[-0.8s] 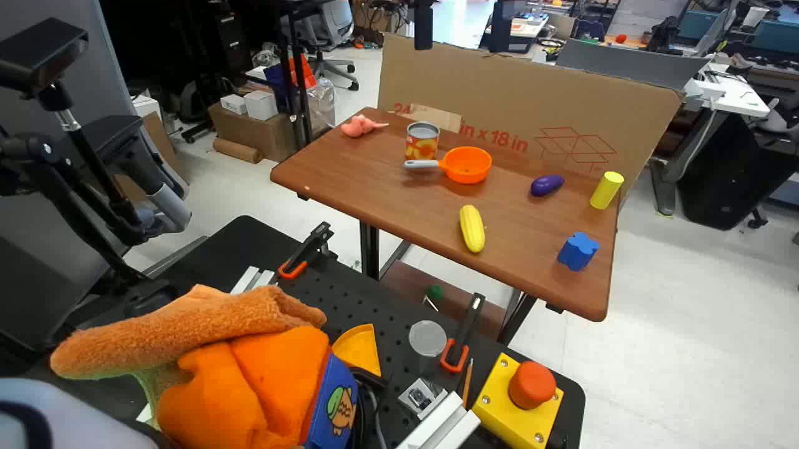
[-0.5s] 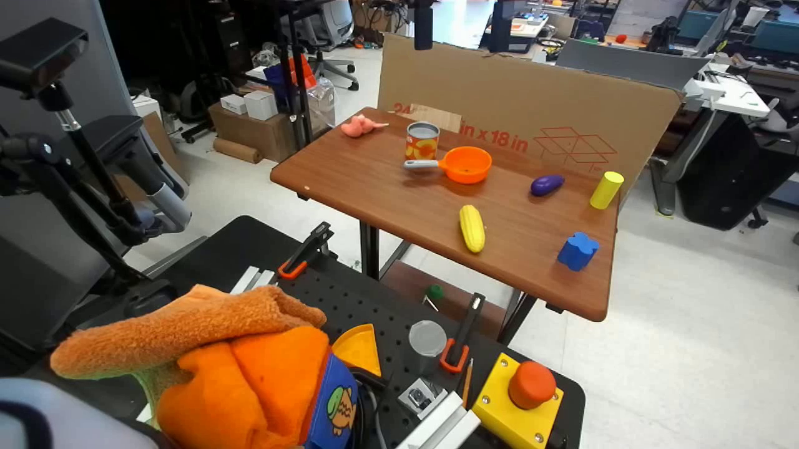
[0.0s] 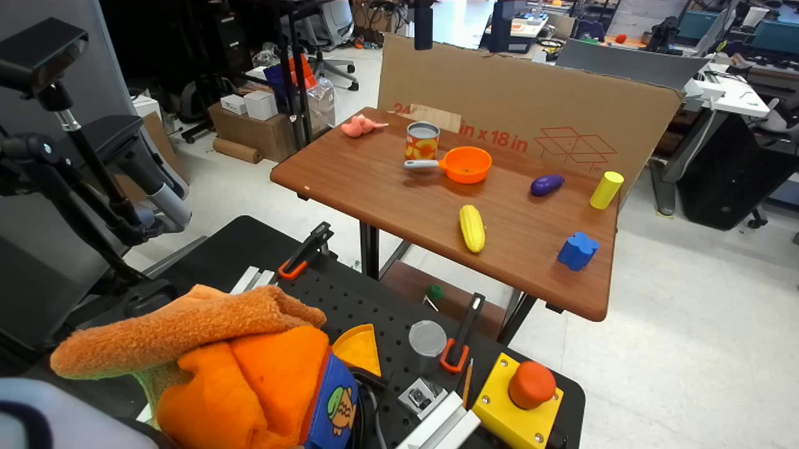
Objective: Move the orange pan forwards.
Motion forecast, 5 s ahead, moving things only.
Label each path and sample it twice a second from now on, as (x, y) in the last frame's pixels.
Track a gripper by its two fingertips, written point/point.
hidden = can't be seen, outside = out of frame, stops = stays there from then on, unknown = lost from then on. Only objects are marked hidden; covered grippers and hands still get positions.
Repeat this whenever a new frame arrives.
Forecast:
orange pan with grey handle: (458, 165) (458, 165) (458, 165) (458, 165) (458, 165) (458, 165) (458, 165) (463, 163) (458, 158) (439, 164) (406, 150)
gripper: (500, 51)/(430, 49) (505, 51)/(435, 49) (533, 60)/(466, 49) (533, 91)/(478, 75) (522, 134)/(477, 118) (519, 162)/(477, 147) (509, 174)/(471, 160) (493, 179)/(479, 174) (487, 170)/(485, 170) (476, 174)/(473, 174) (443, 151)/(440, 151)

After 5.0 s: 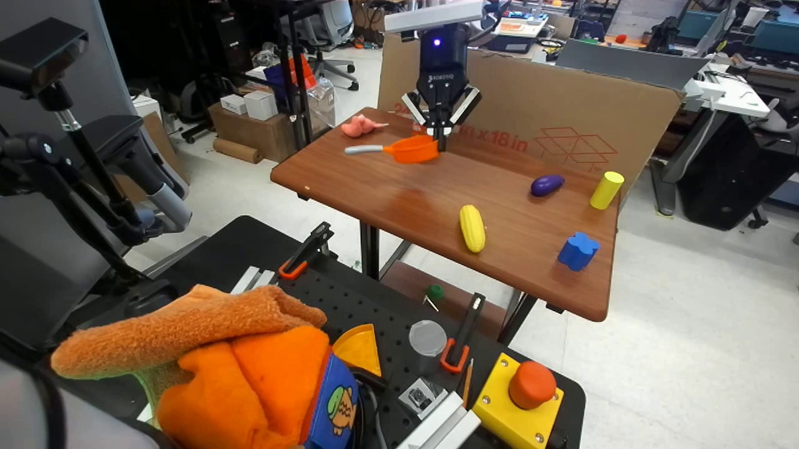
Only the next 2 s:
orange pan with grey handle: (406, 150) (387, 166) (372, 172) (357, 176) (348, 176)
gripper: (443, 151)/(440, 151) (419, 172)/(417, 172) (416, 176)/(410, 176) (415, 189)/(383, 188) (422, 159)/(374, 159)

